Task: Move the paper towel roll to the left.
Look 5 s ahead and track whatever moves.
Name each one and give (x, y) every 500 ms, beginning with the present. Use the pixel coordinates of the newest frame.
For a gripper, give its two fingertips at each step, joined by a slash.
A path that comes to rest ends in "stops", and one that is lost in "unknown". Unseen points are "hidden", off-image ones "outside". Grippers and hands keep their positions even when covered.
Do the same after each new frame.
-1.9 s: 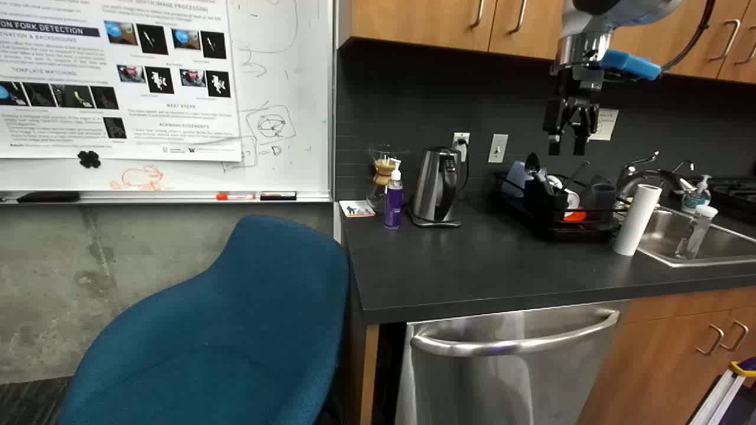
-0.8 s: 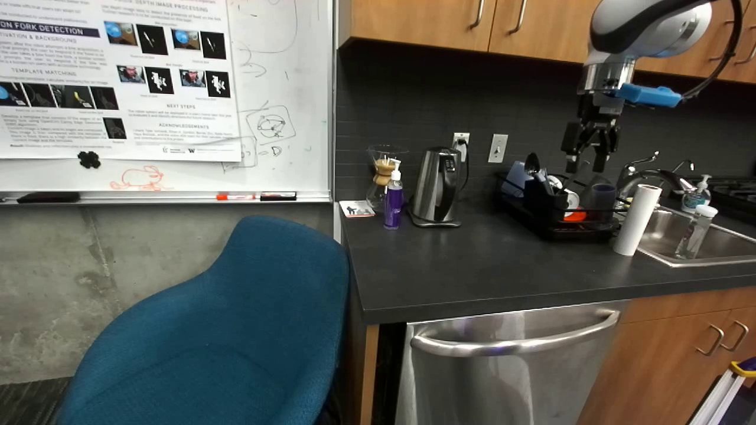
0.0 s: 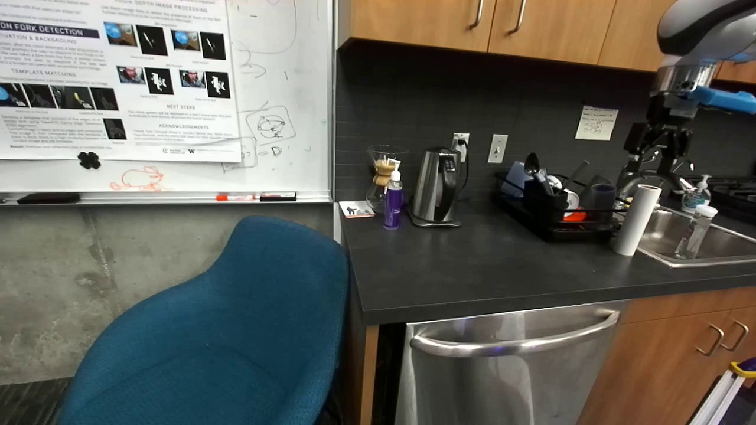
black robot gripper: (630, 171)/(661, 174) (651, 167)/(680, 169) (663, 166)/(684, 168) (663, 171)/(671, 172) (655, 175)/(660, 177) (643, 177)/(648, 178) (644, 181)/(648, 182) (645, 185)/(650, 186) (647, 187)/(652, 188) stops

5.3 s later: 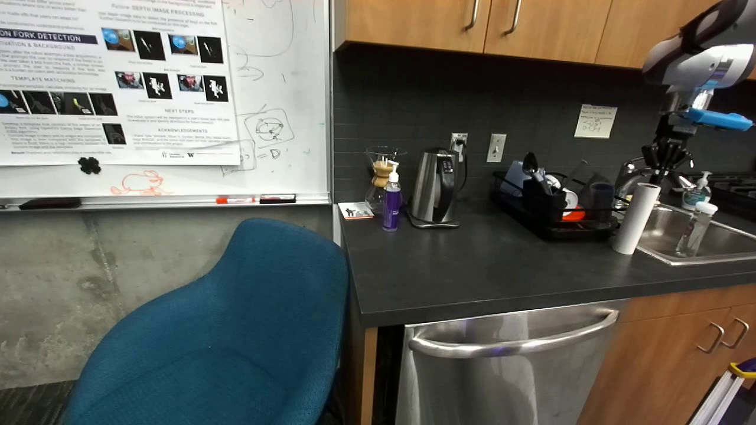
white paper towel roll: (635, 220) (635, 220) (635, 220) (635, 220) (635, 220) (635, 218) (636, 214) (639, 209) (640, 206) (627, 205) (598, 205)
black robot gripper: (653, 183)/(658, 184) (652, 180)/(657, 181) (647, 185)/(652, 187) (647, 191)/(652, 192) (646, 192)/(652, 193) (644, 190)/(653, 191) (646, 185)/(656, 187) (650, 179)/(659, 182) (653, 174)/(662, 176) (639, 171)/(649, 173) (609, 170)/(618, 172)

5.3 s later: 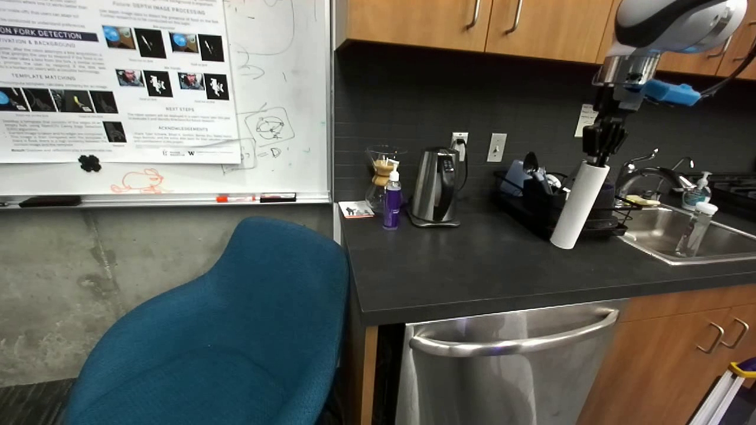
white paper towel roll: (579, 205) (544, 208) (504, 206) (463, 200) (425, 203) (402, 209) (397, 212) stops
black robot gripper: (588, 169)/(598, 171) (552, 170)/(562, 172) (510, 170)/(519, 171) (469, 165)/(478, 167) (428, 169)/(436, 170) (404, 174)/(411, 176) (397, 178)/(404, 179) (393, 181)/(400, 182) stops

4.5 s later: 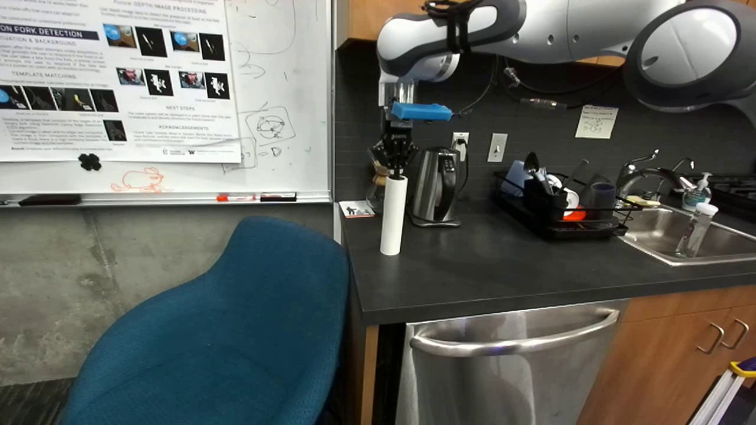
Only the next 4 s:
black robot gripper: (393, 182)/(397, 182) (393, 180)/(397, 180) (393, 176)/(397, 176) (394, 170)/(397, 170) (402, 167)/(406, 167) (422, 165)/(426, 165) (447, 169)/(456, 170) (482, 180)/(502, 184) (508, 189)/(535, 195)

